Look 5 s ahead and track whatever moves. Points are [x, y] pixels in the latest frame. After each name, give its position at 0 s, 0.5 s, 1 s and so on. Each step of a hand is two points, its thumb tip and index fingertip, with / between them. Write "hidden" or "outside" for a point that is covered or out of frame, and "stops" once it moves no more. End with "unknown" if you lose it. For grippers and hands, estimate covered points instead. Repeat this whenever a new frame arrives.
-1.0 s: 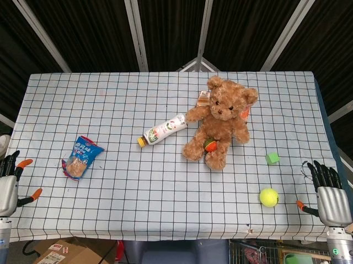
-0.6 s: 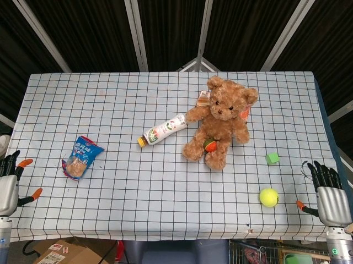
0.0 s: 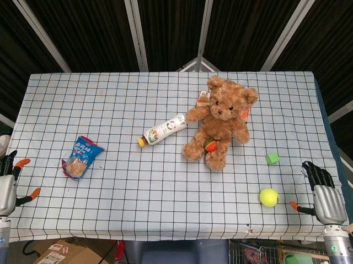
left robot hand: [40, 188]/[30, 160] [36, 184]/[24, 157] [35, 181]/[23, 154] [37, 178]/[26, 152] stops
right robot hand: [291, 202]/[303, 164] [270, 175]/[283, 139] [255, 150]/[268, 124] [242, 145]/[251, 124] [236, 139]/[246, 124] [236, 139]/[247, 127] [237, 137]/[247, 128] [237, 137]/[247, 128] [237, 137]/[247, 128] stops

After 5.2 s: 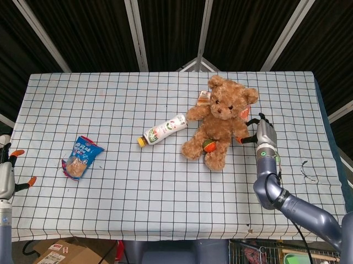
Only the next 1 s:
right robot hand: [237, 139]/[246, 124] [253, 157]/[270, 129] [281, 187]/[293, 150]

